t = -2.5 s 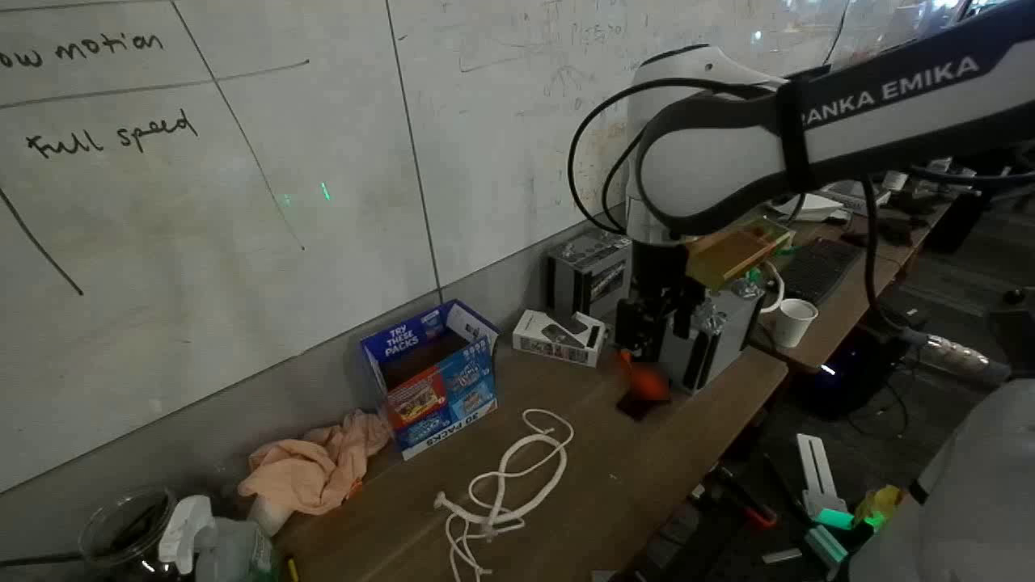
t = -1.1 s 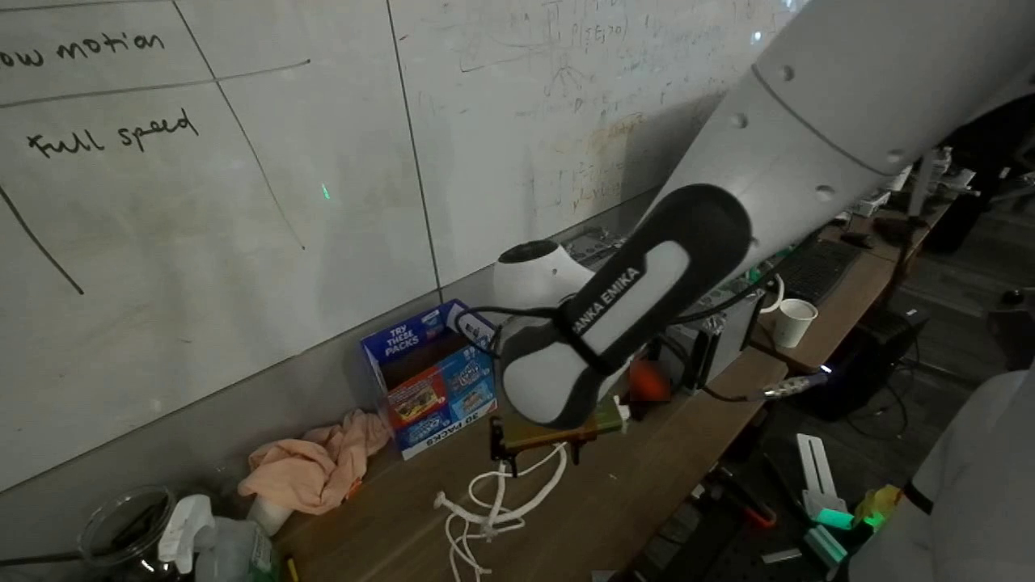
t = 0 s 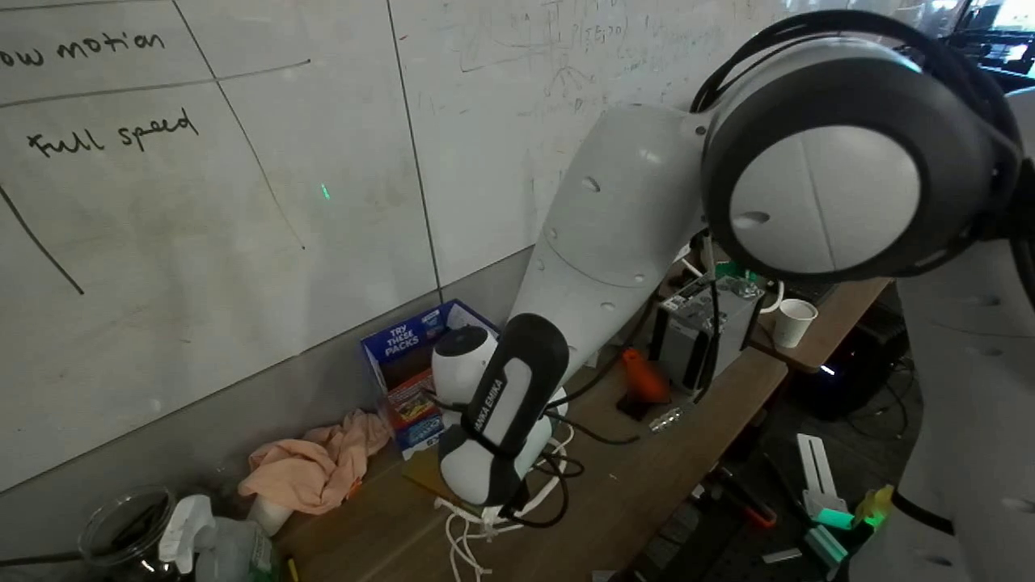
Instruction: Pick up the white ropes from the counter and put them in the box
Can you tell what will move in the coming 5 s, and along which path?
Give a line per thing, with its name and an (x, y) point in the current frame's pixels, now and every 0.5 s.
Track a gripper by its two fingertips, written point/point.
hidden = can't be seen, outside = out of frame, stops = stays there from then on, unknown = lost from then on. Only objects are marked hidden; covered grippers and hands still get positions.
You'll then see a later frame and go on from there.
gripper: (510, 512)/(467, 491) (509, 518)/(473, 491) (508, 526)/(475, 498) (509, 532)/(476, 503) (513, 537)/(482, 507) (515, 539)/(484, 509) (514, 541)/(484, 510) (510, 543)/(482, 510) (506, 540)/(480, 506) (500, 532)/(482, 509) (488, 522)/(485, 518)

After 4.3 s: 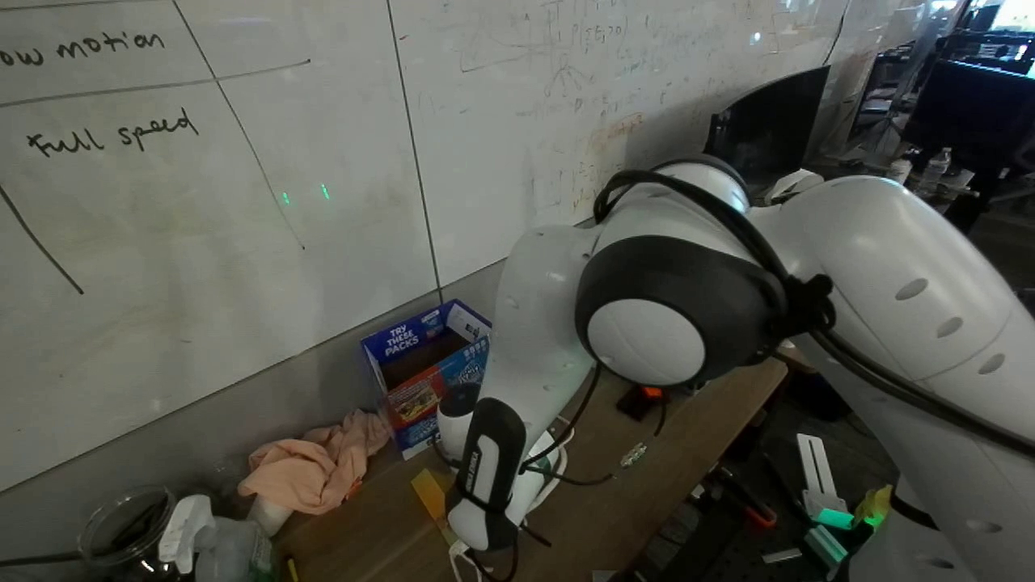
thick white rope: (513, 485) (505, 480) (496, 475) (464, 416) (445, 370) (427, 326) (413, 295) (417, 304) (433, 328) (455, 349) (477, 370)
thin white rope: (503, 500) (498, 498) (493, 496) (473, 442) (454, 382) (429, 336) (408, 314) (413, 324) (430, 341) (437, 356) (445, 370)
gripper: (505, 538)/(481, 506) (495, 527)/(485, 515) (480, 506)/(476, 504) (457, 413)/(453, 412) (423, 299)/(419, 298) (366, 205)/(360, 203) (345, 156)/(339, 154) (359, 156)/(353, 154) (375, 184)/(370, 183) (392, 244)/(388, 244) (400, 325)/(395, 325)

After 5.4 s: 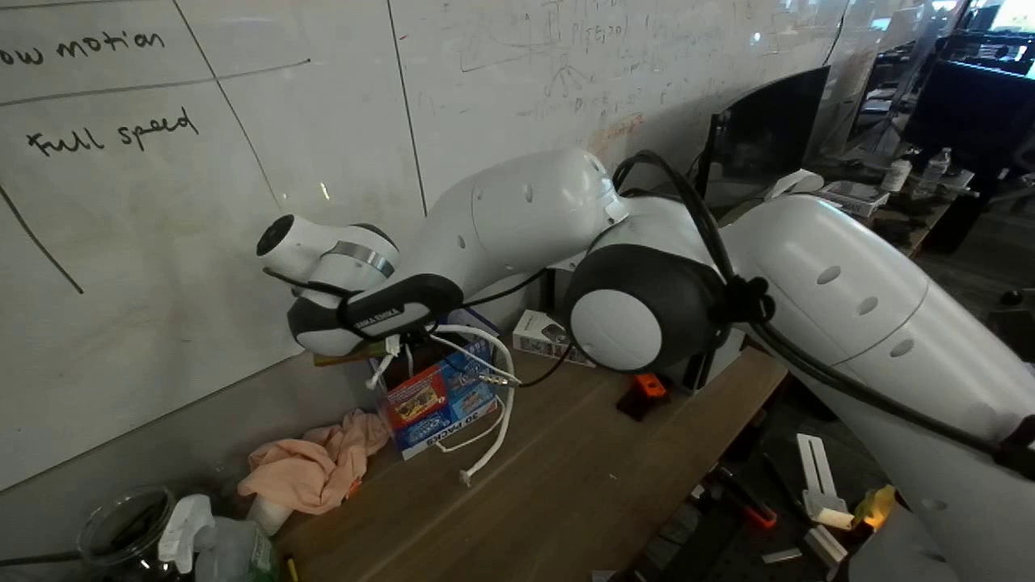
thin white rope: (454, 382) (465, 389) (474, 407) stops
gripper: (417, 348)/(413, 349) (432, 345)/(418, 348) (443, 339)/(409, 345) (442, 329)/(405, 335) (442, 276)/(400, 285) (448, 283)/(399, 294) (491, 334)/(444, 349) (556, 387)/(513, 403) (558, 435)/(516, 451) (516, 449)/(476, 462) (499, 432)/(463, 448)

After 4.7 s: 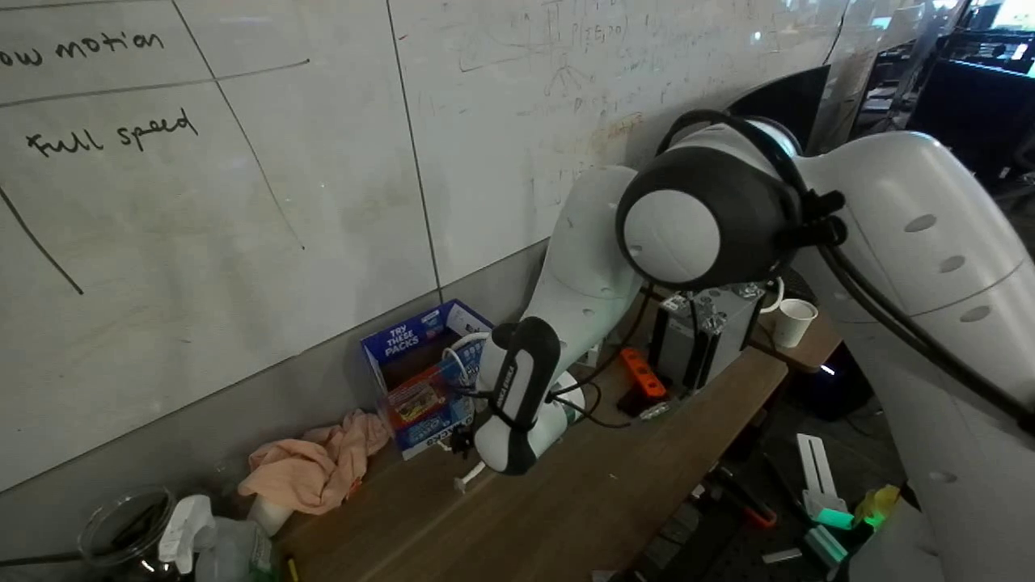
thick white rope: (493, 396) (493, 396) (493, 396) (493, 396) (493, 396) (493, 393) (492, 390) (492, 390) (486, 390) (457, 389) (422, 361)
thin white rope: (474, 407) (474, 407) (474, 407) (474, 407) (474, 405) (474, 403) (474, 401) (474, 400) (467, 401) (442, 414) (420, 394)
gripper: (504, 442)/(465, 456) (499, 428)/(464, 444) (504, 419)/(470, 437) (513, 409)/(481, 428) (519, 412)/(486, 430) (513, 413)/(480, 428) (510, 408)/(477, 422) (501, 412)/(487, 418) (488, 418)/(485, 420) (451, 404)/(447, 406) (414, 357)/(410, 358)

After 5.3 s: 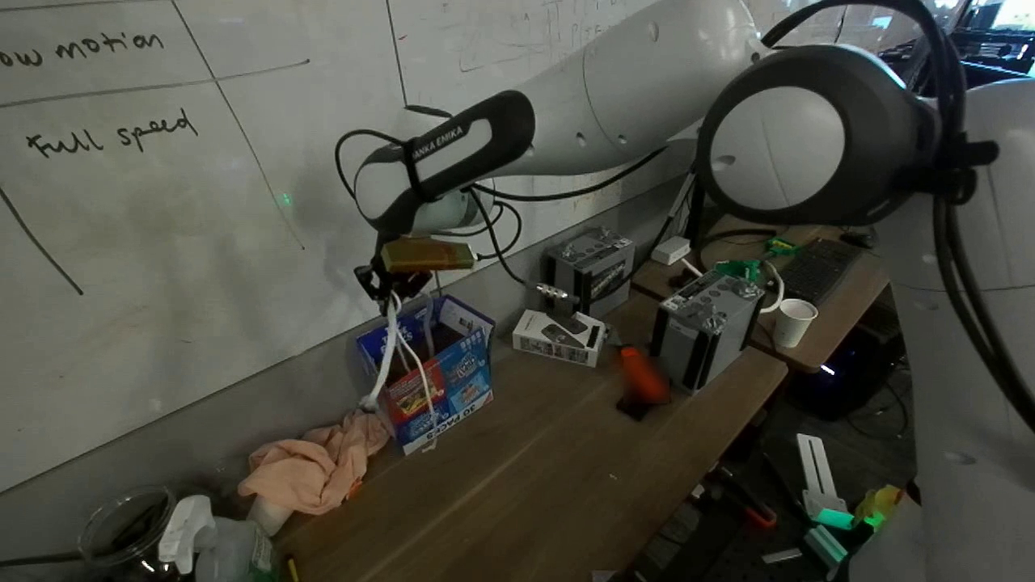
thick white rope: (399, 335) (377, 283) (368, 229) (368, 203) (383, 213) (400, 232) (407, 259) (406, 283) (407, 297) (419, 306) (428, 318)
thin white rope: (409, 367) (397, 328) (388, 285) (375, 263) (388, 265) (407, 276) (415, 294) (415, 306) (415, 316) (423, 325) (430, 334)
gripper: (390, 312)/(386, 313) (366, 257)/(360, 256) (353, 196)/(348, 195) (348, 160)/(342, 159) (367, 174)/(362, 174) (383, 198)/(378, 197) (392, 229)/(387, 229) (385, 254)/(380, 255) (380, 263)/(375, 264) (400, 265)/(396, 266) (413, 277)/(409, 279)

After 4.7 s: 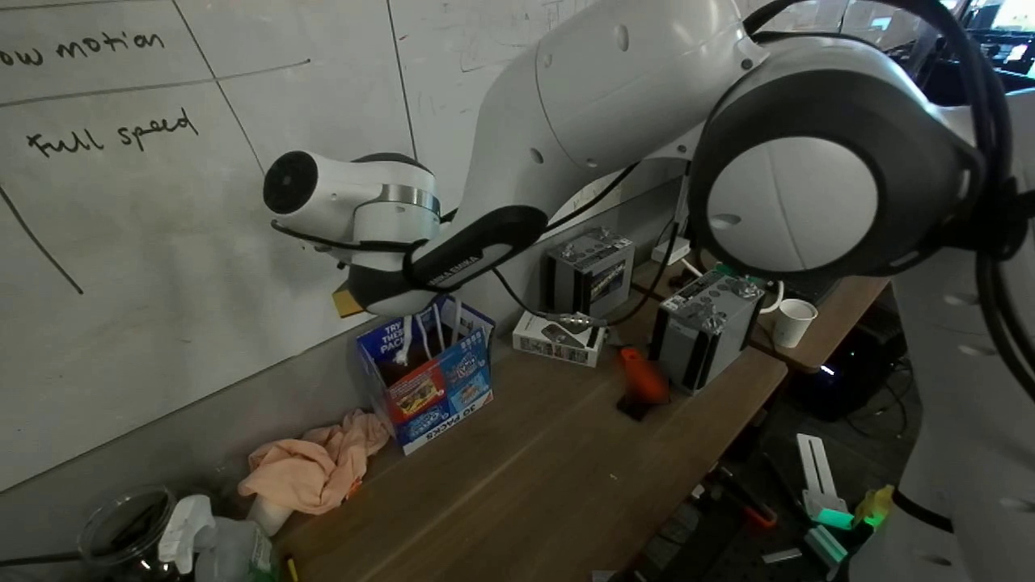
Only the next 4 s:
thick white rope: (427, 310) (428, 325) (427, 343) hidden (430, 360) stops
thin white rope: (429, 328) (432, 339) (432, 349) hidden (430, 369) stops
gripper: (409, 270)/(405, 271) (413, 286)/(409, 287) (412, 301)/(408, 303) (423, 306)/(401, 315) (453, 291)/(413, 315) (514, 261)/(477, 287) (602, 227)/(569, 249) (662, 240)/(635, 265) (661, 271)/(639, 303)

